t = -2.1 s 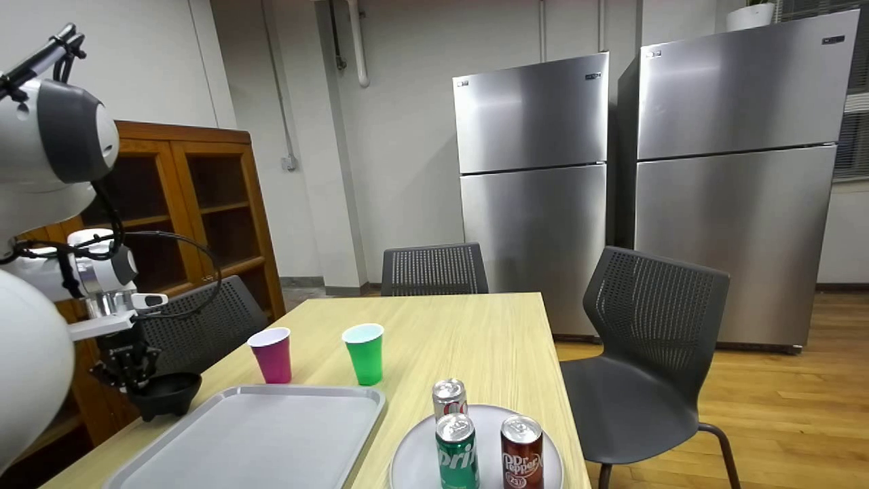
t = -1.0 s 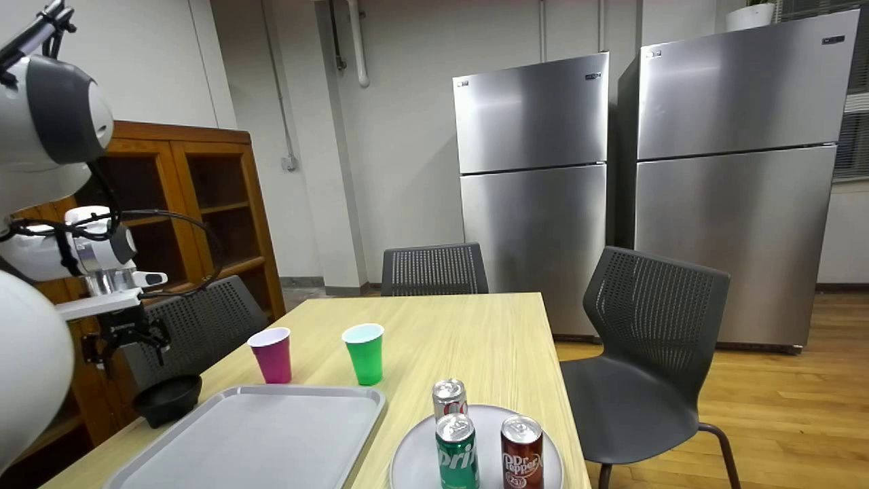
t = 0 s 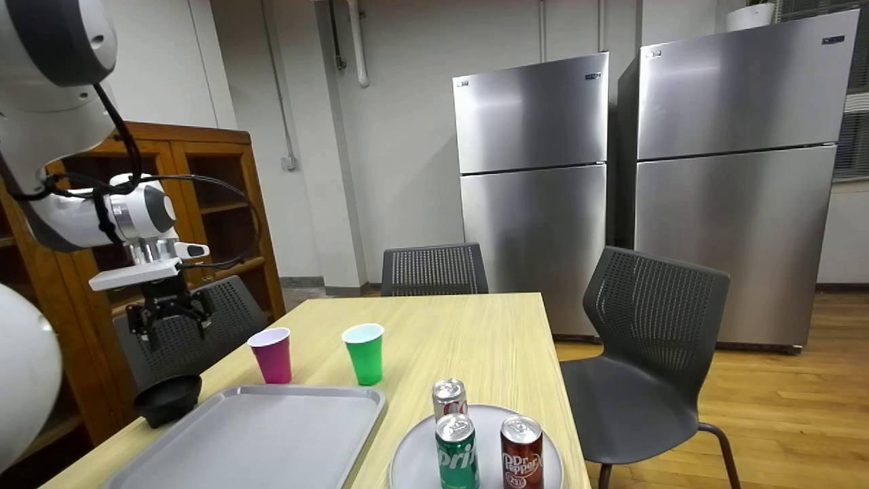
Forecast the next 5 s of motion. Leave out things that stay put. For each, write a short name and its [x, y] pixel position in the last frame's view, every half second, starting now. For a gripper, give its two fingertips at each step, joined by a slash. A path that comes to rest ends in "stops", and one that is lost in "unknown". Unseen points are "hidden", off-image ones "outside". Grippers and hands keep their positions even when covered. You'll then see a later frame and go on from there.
gripper: [206, 337]/[161, 349] [226, 335]/[181, 343] [261, 337]/[216, 344] [298, 341]/[253, 345] [307, 342]/[262, 345] [317, 338]/[272, 344] [359, 323]/[314, 331] [399, 315]/[353, 324] [427, 316]/[379, 324] [445, 329]/[395, 336] [461, 353]/[412, 359]

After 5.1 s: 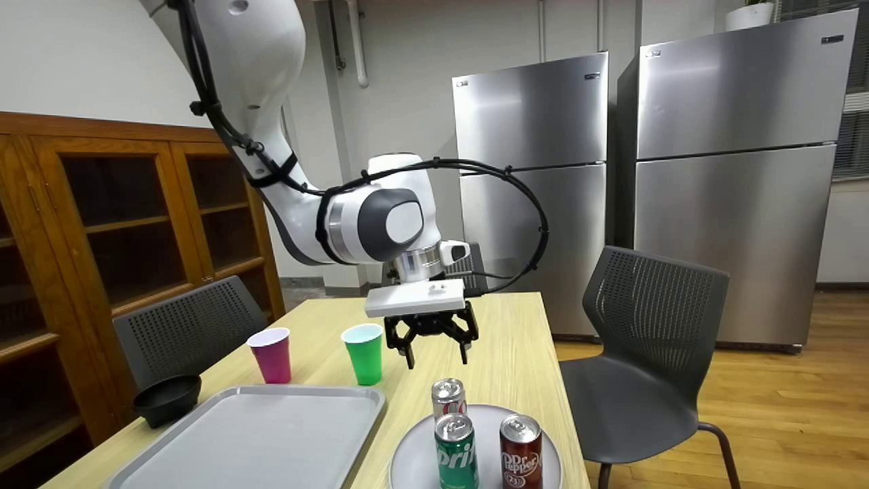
silver Diet Coke can: [451, 410] [451, 410] [451, 410] [451, 410] [451, 410] [451, 410] [447, 404] [439, 393] [431, 382] [399, 363] [356, 356]
gripper: [464, 360]/[414, 367] [470, 378]/[421, 384] [472, 387]/[422, 393] [475, 394]/[425, 400] [474, 404]/[423, 410] [476, 402]/[425, 408] [472, 404]/[433, 408] [468, 404]/[435, 408] [451, 380]/[419, 385] [415, 353]/[384, 358] [371, 346]/[340, 351]

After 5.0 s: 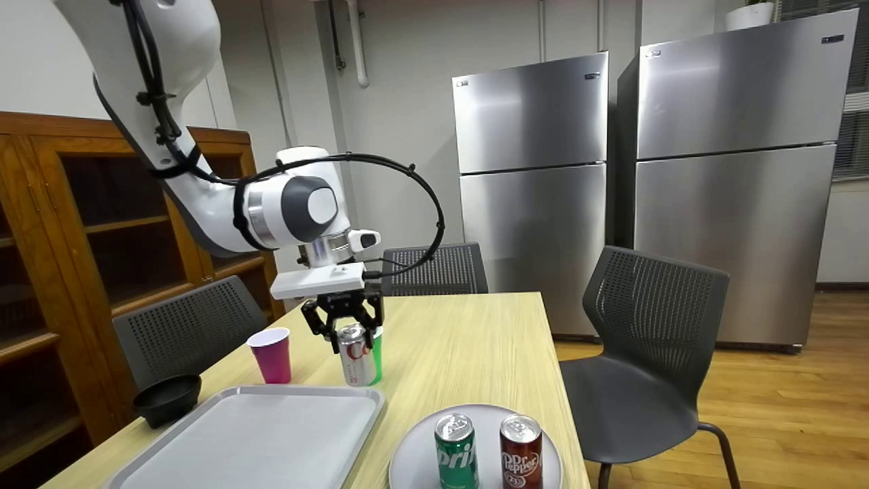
silver Diet Coke can: [356, 356] [319, 353] [292, 364] [265, 376] [245, 388] [240, 399] [242, 404] stops
gripper: [371, 346]/[340, 351] [333, 344]/[302, 350] [304, 345]/[272, 352] [276, 353]/[244, 361] [260, 379]/[226, 387] [255, 388]/[221, 399] [259, 389]/[225, 400] [261, 391]/[226, 403] [267, 378]/[217, 395] [268, 345]/[221, 361] [284, 312]/[239, 326]

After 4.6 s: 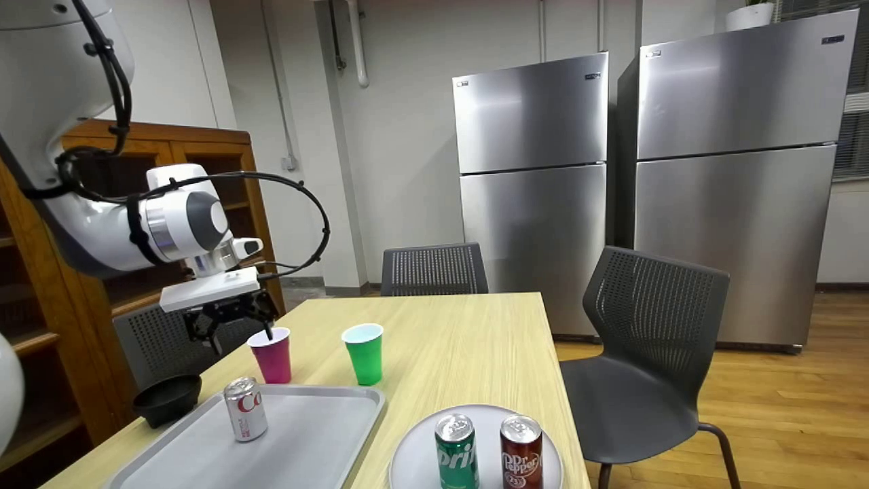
gripper: [269, 337]/[222, 353] [290, 307]/[245, 321] [317, 300]/[274, 311] [345, 301]/[303, 311] [367, 305]/[326, 314] [386, 314]/[344, 320] [409, 340]/[366, 338] [418, 347]/[375, 343] [418, 347]/[375, 343] [421, 354]/[379, 348] [438, 377]/[395, 366]

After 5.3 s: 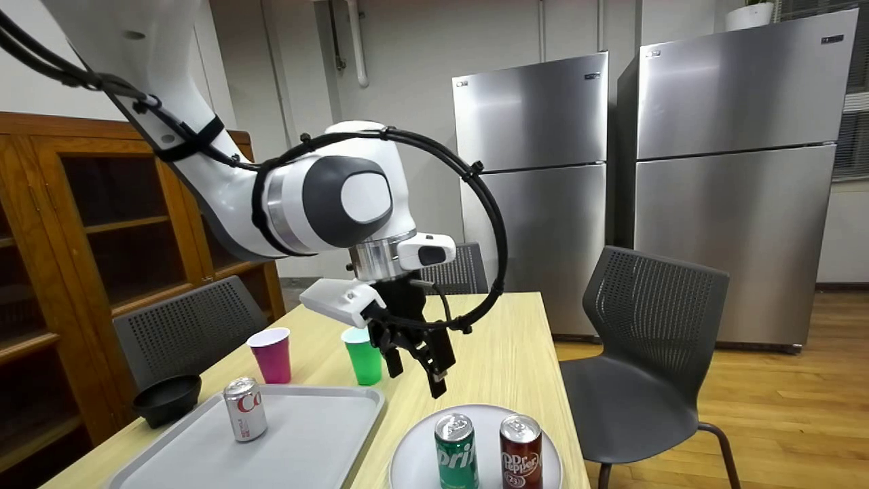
green Sprite can: [458, 455] [458, 455] [458, 455] [458, 455] [458, 455] [457, 455] [451, 451] [441, 444] [418, 414] [377, 387] [346, 377]
gripper: [440, 393]/[397, 377] [452, 410]/[409, 389] [462, 435]/[419, 411] [481, 447]/[437, 424] [481, 452]/[438, 430] [476, 454]/[443, 438] [475, 453]/[446, 439] [463, 446]/[434, 433] [437, 411]/[410, 402] [393, 382]/[368, 374] [360, 370]/[336, 363]

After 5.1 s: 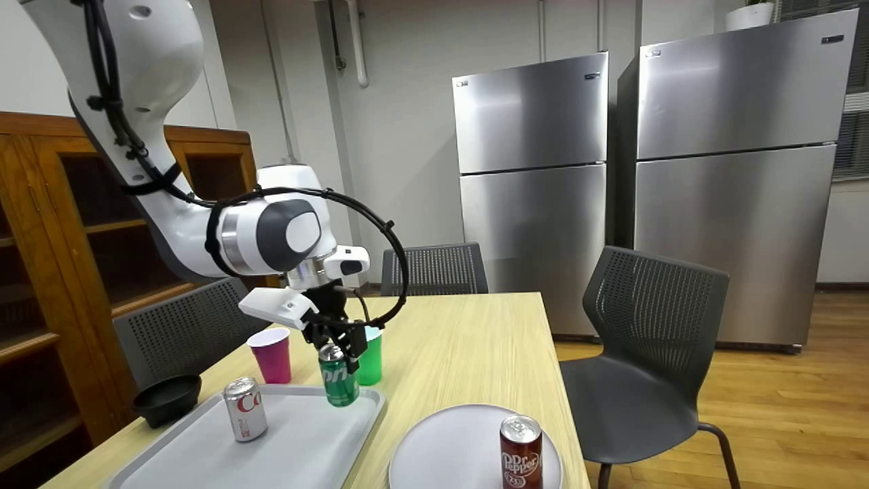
green Sprite can: [338, 375] [324, 385] [314, 389] [315, 394] stops
gripper: [354, 370]/[330, 363] [339, 379]/[315, 374] [329, 382]/[305, 377] [329, 386]/[306, 383] [335, 380]/[303, 375] [340, 352]/[306, 348] [351, 337]/[316, 335] [374, 334]/[334, 332] [412, 337]/[368, 335] [462, 350]/[414, 344] [498, 371]/[446, 359]

